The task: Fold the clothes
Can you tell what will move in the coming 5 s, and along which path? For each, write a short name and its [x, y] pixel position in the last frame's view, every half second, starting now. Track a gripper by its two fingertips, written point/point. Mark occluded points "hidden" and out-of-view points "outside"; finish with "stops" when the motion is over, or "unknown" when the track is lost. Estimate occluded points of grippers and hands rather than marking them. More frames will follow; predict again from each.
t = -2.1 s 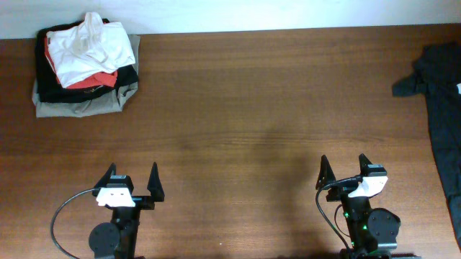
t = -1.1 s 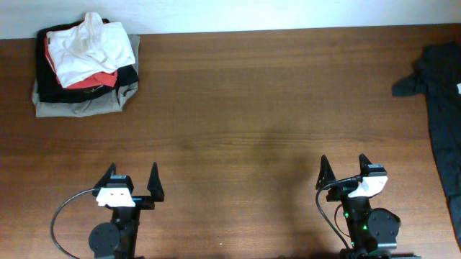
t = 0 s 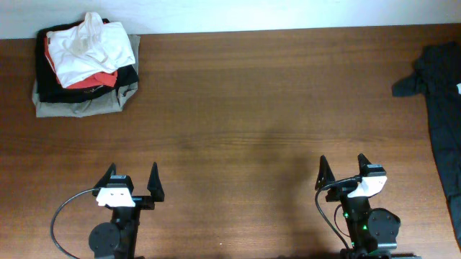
robot's right gripper: [323, 157]/[359, 155] [298, 172]/[328, 156] [297, 174]/[326, 156] [306, 165]/[338, 151] [321, 144]/[356, 140] [352, 93]/[392, 101] [399, 89]/[431, 105] [421, 78]/[454, 91] [419, 86]/[445, 97] [428, 93]/[432, 94] [425, 94]/[426, 94]

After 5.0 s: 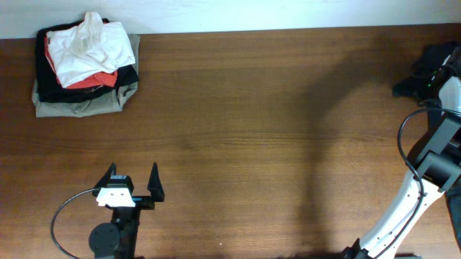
dark green Nike T-shirt: [447, 122] [399, 122] [271, 93] [258, 97] stops
robot's left gripper: [115, 165]/[153, 164] [115, 165]/[153, 164] [115, 165]/[153, 164] [115, 165]/[153, 164] [115, 165]/[153, 164] [115, 165]/[153, 164] [119, 164]/[157, 165] [136, 148]/[174, 163] [174, 110]/[192, 124] [172, 118]/[206, 122] [159, 136]/[191, 132]
robot's right gripper: [427, 95]/[427, 95] [312, 48]/[312, 48] [166, 107]/[190, 94] [313, 73]/[351, 77] [351, 114]/[382, 132] [336, 129]/[363, 148] stops

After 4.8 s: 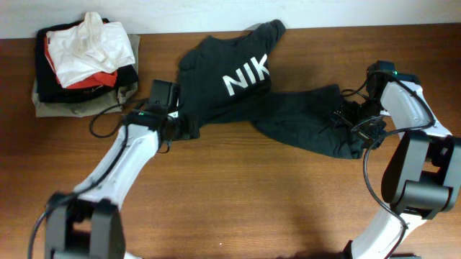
dark green Nike T-shirt: [258, 97] [258, 97] [258, 97] [252, 99] [246, 101] [241, 103] [241, 103] [241, 103] [240, 107] [235, 128] [230, 148]
robot's left gripper: [160, 131]/[193, 128] [158, 131]/[189, 127] [157, 130]/[186, 126] [169, 129]/[172, 128] [151, 136]/[153, 136] [151, 136]/[153, 136] [151, 136]/[154, 136] [151, 136]/[154, 136] [152, 135]/[152, 135] [121, 100]/[121, 100] [67, 111]/[67, 111]
robot's right gripper: [334, 127]/[361, 146] [334, 126]/[361, 146] [334, 126]/[361, 146] [335, 126]/[361, 145] [321, 103]/[344, 122] [306, 101]/[325, 111] [311, 107]/[332, 116] [324, 116]/[324, 116] [339, 111]/[339, 111] [368, 100]/[369, 100] [403, 107]/[403, 107]

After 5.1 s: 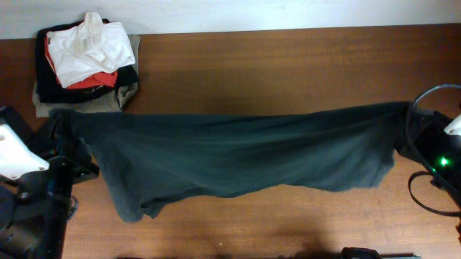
dark green Nike T-shirt: [229, 153] [224, 151] [227, 146] [257, 133] [262, 133] stops
robot's left gripper: [60, 111]/[60, 111] [92, 86]/[92, 86] [50, 111]/[50, 111] [128, 29]/[128, 29] [149, 60]/[182, 54] [135, 81]/[174, 76] [125, 105]/[170, 97] [144, 164]/[187, 160] [158, 211]/[194, 203] [153, 209]/[186, 198] [149, 205]/[170, 196]
robot's right gripper: [407, 108]/[408, 108] [404, 101]/[404, 102] [425, 129]/[425, 129] [395, 68]/[395, 68] [390, 77]/[420, 102] [371, 99]/[400, 125] [365, 110]/[395, 137] [351, 122]/[382, 146] stops

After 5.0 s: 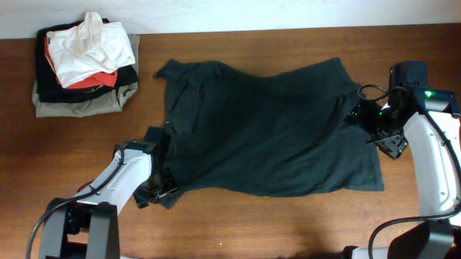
robot's left gripper: [149, 205]/[170, 196] [164, 203]/[165, 203] [165, 203]/[165, 203] [165, 203]/[165, 203] [165, 203]/[165, 203] [165, 203]/[165, 203] [170, 197]/[170, 197] [164, 181]/[164, 181] [150, 158]/[150, 158] [170, 138]/[170, 138] [169, 129]/[169, 129]
robot's right gripper: [349, 123]/[380, 147] [357, 130]/[387, 155] [369, 167]/[390, 197] [361, 181]/[377, 210] [360, 178]/[374, 206] [367, 183]/[373, 196] [374, 200]/[374, 200] [384, 198]/[384, 198] [404, 186]/[404, 186] [401, 170]/[401, 170] [367, 143]/[368, 145]

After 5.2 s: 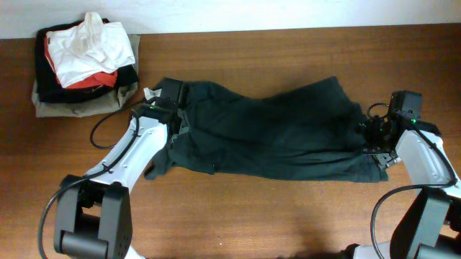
robot's left gripper: [152, 131]/[177, 123] [143, 126]/[177, 116] [170, 141]/[204, 132] [178, 160]/[213, 155] [176, 173]/[210, 169] [181, 177]/[213, 168] [178, 176]/[205, 157] [184, 165]/[199, 155] [185, 142]/[192, 138] [198, 107]/[208, 101] [169, 110]/[204, 107]

